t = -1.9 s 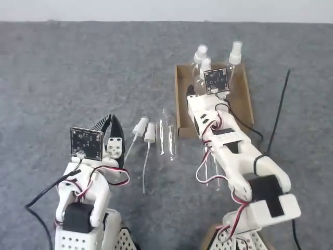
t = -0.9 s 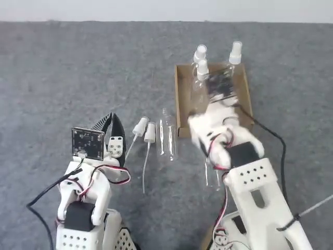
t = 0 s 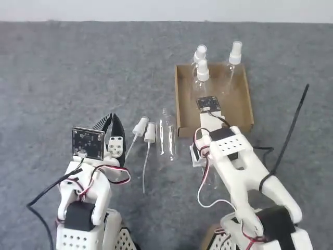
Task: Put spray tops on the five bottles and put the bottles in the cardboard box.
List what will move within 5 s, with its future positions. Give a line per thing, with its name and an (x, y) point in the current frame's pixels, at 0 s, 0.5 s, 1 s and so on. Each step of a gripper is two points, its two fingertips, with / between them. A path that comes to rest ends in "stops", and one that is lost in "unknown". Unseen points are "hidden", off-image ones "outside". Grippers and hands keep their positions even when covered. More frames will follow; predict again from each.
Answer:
clear plastic bottle: (210, 167) (209, 170) (251, 153) (284, 147) (302, 157) (304, 164) (305, 164) (305, 153) (283, 137) (235, 116) (165, 134)
white spray top with tube: (135, 137) (135, 137) (135, 137) (135, 137) (133, 137) hidden hidden hidden hidden (95, 108) (81, 86)
left gripper: (111, 113)/(114, 114) (106, 112)/(109, 113) (117, 118)/(129, 120) (126, 122)/(143, 126) (129, 125)/(143, 128) (122, 127)/(133, 130) (117, 127)/(126, 130) (117, 126)/(126, 129) (110, 117)/(120, 120) (93, 96)/(107, 98) (65, 67)/(83, 64)
right gripper: (197, 161)/(219, 158) (198, 164)/(217, 160) (240, 153)/(260, 150) (273, 149)/(294, 148) (290, 156)/(311, 155) (291, 161)/(313, 160) (291, 158)/(314, 156) (289, 147)/(313, 146) (266, 137)/(291, 134) (219, 117)/(244, 111) (148, 143)/(170, 124)

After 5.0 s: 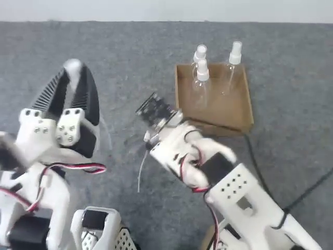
clear plastic bottle: (165, 134) (151, 152) (148, 150) (147, 149) (148, 147) (148, 147) (148, 147) (151, 145) (158, 142) (165, 129) (173, 117)
white spray top with tube: (81, 86) (88, 78) (103, 92) (117, 103) (128, 115) (132, 124) (133, 124) (137, 124) (143, 123) (153, 105) (163, 87)
left gripper: (65, 67)/(83, 64) (71, 57)/(88, 53) (90, 74)/(105, 70) (106, 88)/(121, 85) (113, 92)/(131, 92) (113, 90)/(134, 91) (122, 91)/(140, 93) (129, 95)/(146, 98) (135, 104)/(151, 107) (127, 108)/(150, 113) (118, 111)/(148, 118)
right gripper: (148, 143)/(170, 124) (129, 156)/(152, 136) (126, 153)/(149, 133) (126, 151)/(146, 129) (128, 149)/(143, 127) (128, 149)/(143, 127) (129, 149)/(144, 127) (132, 149)/(146, 126) (138, 147)/(152, 124) (145, 127)/(163, 109) (152, 106)/(175, 93)

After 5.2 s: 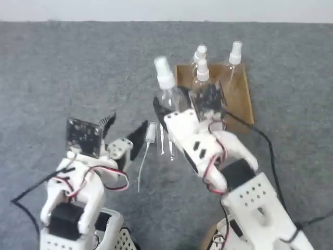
clear plastic bottle: (176, 112) (160, 115) (167, 122) (234, 92) (237, 91) (237, 93) (235, 95) (234, 97) (233, 99) stops
white spray top with tube: (167, 80) (145, 85) (159, 96) (236, 65) (241, 68) (241, 72) (240, 75) (239, 78) (238, 80) stops
left gripper: (115, 113)/(147, 120) (136, 125)/(168, 146) (137, 124)/(169, 146) (137, 125)/(166, 140) (128, 121)/(139, 126) (125, 119)/(128, 120) stops
right gripper: (155, 97)/(180, 87) (139, 107)/(164, 96) (146, 113)/(173, 102) (219, 76)/(247, 75) (225, 72)/(250, 74) (226, 74)/(249, 75) (224, 77)/(248, 77) (223, 78)/(246, 78) (221, 79)/(245, 79) (220, 80)/(245, 79) (221, 80)/(251, 80)

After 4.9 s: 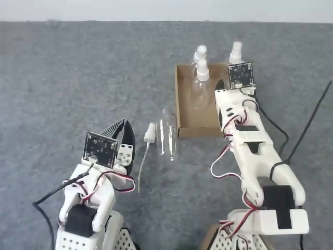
clear plastic bottle: (166, 136) (166, 136) (166, 136) (166, 136) (166, 136) hidden hidden hidden hidden (143, 130) (163, 123)
white spray top with tube: (147, 143) (147, 143) (147, 143) (147, 143) (147, 143) (140, 141) (133, 139) (128, 139) (124, 139) (120, 139) (118, 140)
left gripper: (124, 119)/(127, 120) (124, 119)/(127, 120) (120, 119)/(123, 120) (97, 118)/(100, 118) (76, 117)/(80, 117) (76, 117)/(80, 117) (76, 117)/(80, 117) (76, 117)/(80, 117) (76, 117)/(80, 117) (76, 117)/(80, 117) (80, 112)/(84, 112)
right gripper: (221, 79)/(250, 80) (221, 81)/(254, 81) (218, 78)/(252, 75) (174, 114)/(205, 104) (148, 143)/(176, 130) (148, 142)/(172, 130) (147, 141)/(168, 130) (145, 140)/(164, 129) (141, 139)/(159, 128) (137, 138)/(154, 126) (158, 135)/(176, 120)

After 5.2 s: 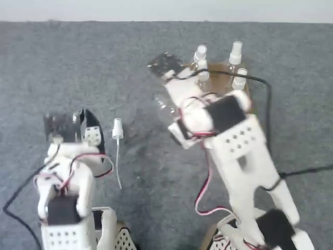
clear plastic bottle: (177, 118) (260, 133) (295, 150) (304, 158) (304, 157) (297, 146) (296, 131) (287, 107) (178, 128) (158, 149) (156, 149)
white spray top with tube: (118, 140) (118, 140) (118, 140) (113, 136) (111, 139) (111, 143) (108, 137) (105, 127) (91, 92) (96, 87) (106, 90)
left gripper: (82, 109)/(86, 109) (98, 113)/(116, 115) (108, 125)/(122, 126) (111, 124)/(121, 125) (112, 123)/(122, 125) (111, 123)/(121, 126) (112, 114)/(122, 116) (112, 99)/(125, 101) (80, 74)/(99, 69) (82, 63)/(99, 61) (94, 66)/(110, 65)
right gripper: (173, 133)/(193, 116) (253, 147)/(275, 135) (286, 158)/(307, 152) (291, 160)/(313, 156) (290, 159)/(312, 155) (281, 151)/(306, 147) (281, 136)/(306, 133) (276, 109)/(300, 107) (168, 140)/(188, 121) (140, 158)/(163, 138) (138, 156)/(161, 137)

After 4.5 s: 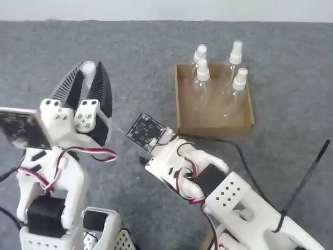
clear plastic bottle: (158, 149) (156, 149) (155, 148) (153, 148) (151, 148) (150, 146) (151, 143) (152, 140) (156, 135) (169, 116) (160, 108)
white spray top with tube: (96, 87) (106, 90) (116, 92) (111, 90) (106, 89) (111, 94) (123, 103) (134, 112) (145, 112) (160, 89) (149, 81)
left gripper: (82, 63)/(99, 61) (94, 66)/(110, 65) (106, 69)/(121, 68) (99, 68)/(116, 66) (93, 67)/(110, 65) (96, 71)/(114, 69) (105, 78)/(124, 78) (115, 86)/(134, 87) (104, 87)/(124, 88) (111, 109)/(130, 114) (137, 122)/(164, 139)
right gripper: (140, 158)/(163, 138) (138, 156)/(161, 137) (136, 155)/(159, 135) (134, 153)/(157, 134) (133, 152)/(156, 133) (133, 149)/(155, 130) (133, 143)/(155, 125) (133, 138)/(155, 121) (137, 131)/(159, 115) (151, 110)/(178, 99) (143, 105)/(169, 95)

